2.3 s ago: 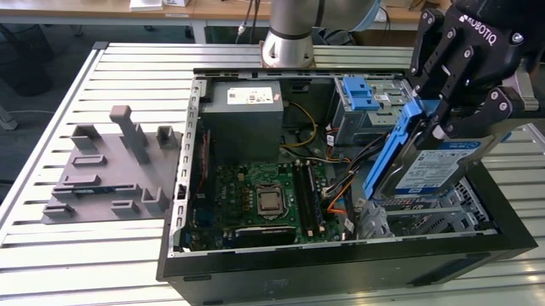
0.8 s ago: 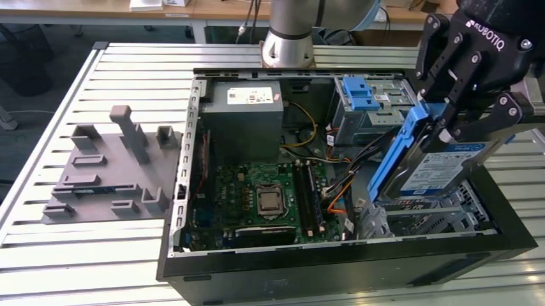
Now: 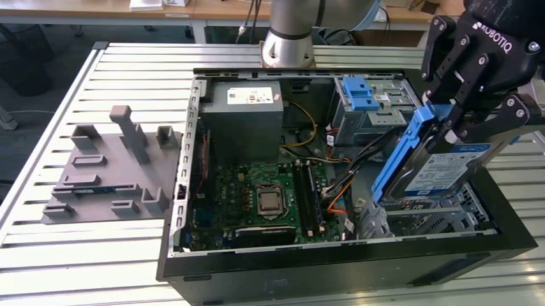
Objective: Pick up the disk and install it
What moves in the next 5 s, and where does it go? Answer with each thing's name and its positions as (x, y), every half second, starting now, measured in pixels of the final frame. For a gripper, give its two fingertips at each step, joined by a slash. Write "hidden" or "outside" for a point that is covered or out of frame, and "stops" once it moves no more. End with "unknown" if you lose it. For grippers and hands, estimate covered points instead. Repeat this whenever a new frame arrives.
gripper: (424, 128)/(435, 148) (426, 129)/(437, 148) (428, 129)/(440, 148) (431, 130)/(443, 149) (432, 131)/(443, 150) (432, 132)/(443, 151) (432, 133)/(443, 152) (432, 134)/(443, 153) (432, 135)/(443, 155) stops

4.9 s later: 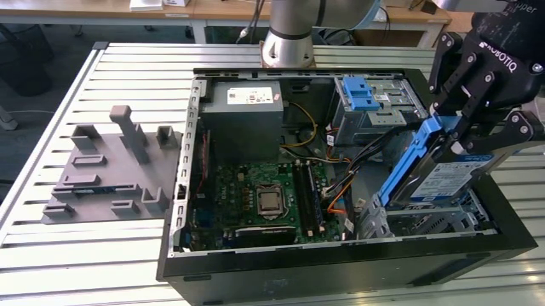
hard disk in blue caddy: (445, 169) (443, 170) (442, 172) (441, 174) (439, 175) (437, 177) (435, 179) (435, 179) (430, 187) (406, 224) (406, 224)
gripper: (430, 138)/(441, 157) (429, 139)/(440, 159) (428, 141)/(439, 160) (427, 143)/(437, 162) (426, 145)/(436, 164) (425, 147)/(435, 166) (423, 149)/(433, 168) (423, 150)/(433, 169) (423, 149)/(433, 169) (421, 149)/(433, 173) (421, 155)/(429, 171)

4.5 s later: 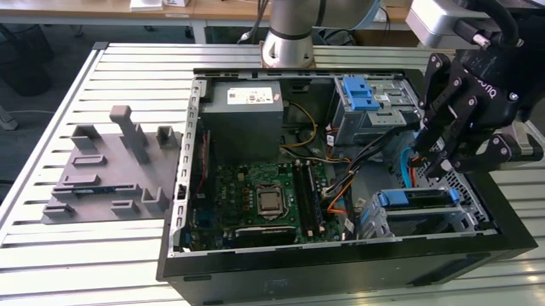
gripper: (421, 149)/(433, 173) (421, 155)/(429, 171) (424, 161)/(426, 165) (425, 163)/(425, 163) (425, 163)/(425, 163) (425, 163)/(425, 163) (427, 163)/(427, 164) (434, 163)/(434, 163) (440, 163)/(441, 163) (447, 162)/(447, 163) (452, 161)/(452, 161)

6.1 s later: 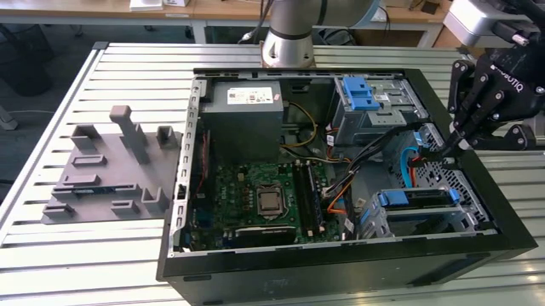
gripper: (450, 152)/(450, 153) (446, 155)/(446, 156) (446, 155)/(447, 156) (447, 155)/(447, 156) (446, 154)/(448, 158) (444, 151)/(449, 160) (444, 151)/(450, 160) (444, 149)/(451, 162) (443, 147)/(453, 164) stops

